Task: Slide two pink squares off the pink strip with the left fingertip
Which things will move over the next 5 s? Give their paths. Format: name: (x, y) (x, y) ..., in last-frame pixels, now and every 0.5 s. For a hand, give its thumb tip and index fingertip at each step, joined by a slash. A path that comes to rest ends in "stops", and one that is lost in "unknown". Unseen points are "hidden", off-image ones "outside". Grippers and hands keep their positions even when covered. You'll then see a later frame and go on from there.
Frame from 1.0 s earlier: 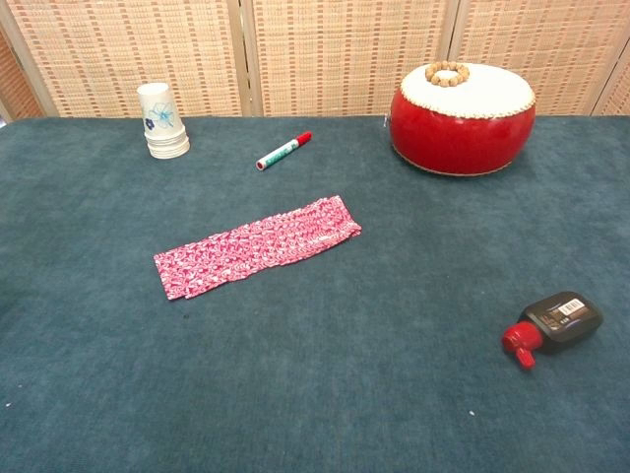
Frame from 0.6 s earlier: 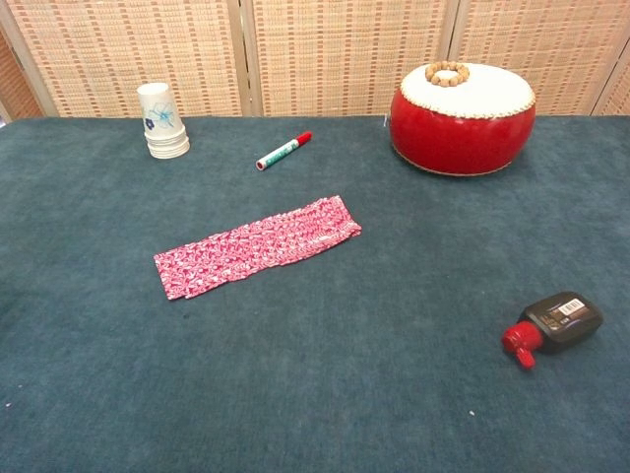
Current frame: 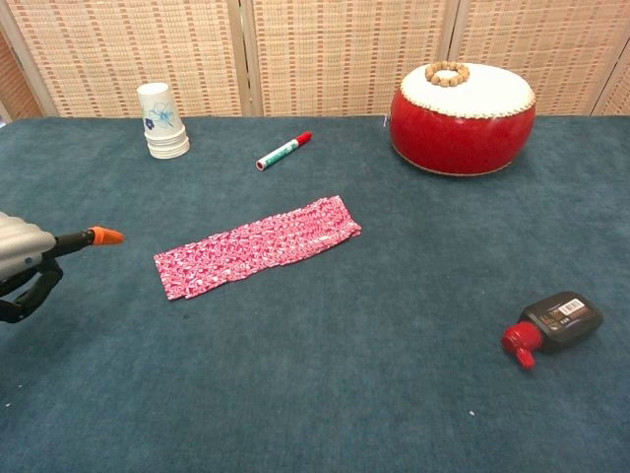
pink patterned card: (179, 272) (179, 272) (174, 268) (175, 273) (175, 273) (157, 269) (91, 272) (82, 272) (82, 272) hidden (75, 276)
pink patterned card: (196, 269) (196, 269) (196, 269) (196, 269) (196, 269) (198, 265) (198, 265) (198, 265) (198, 265) (194, 266) (149, 284)
left robot hand: (41, 260)/(124, 238) (94, 276)/(165, 259) (83, 285)/(156, 270) (47, 279)/(108, 283) (104, 285)/(176, 267) (91, 300)/(165, 273) (32, 282)/(96, 276) (88, 277)/(159, 255) (138, 282)/(208, 258) (146, 287)/(214, 267) (99, 294)/(162, 289)

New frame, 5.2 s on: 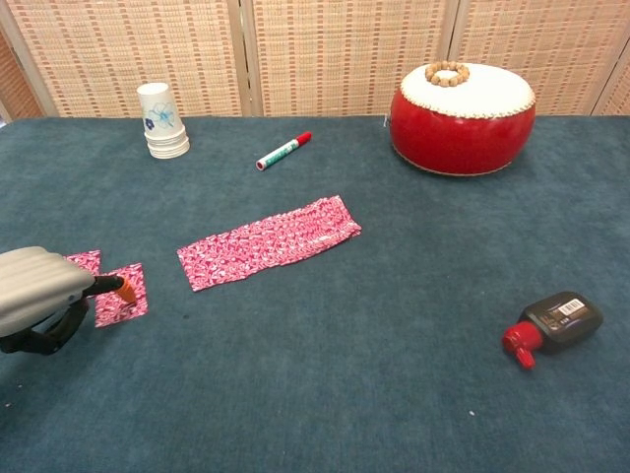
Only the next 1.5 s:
pink patterned card: (121, 295) (91, 317) stops
left robot hand: (72, 299)/(133, 301) (32, 325)/(92, 337) (22, 323)/(84, 332) (12, 310)/(84, 306)

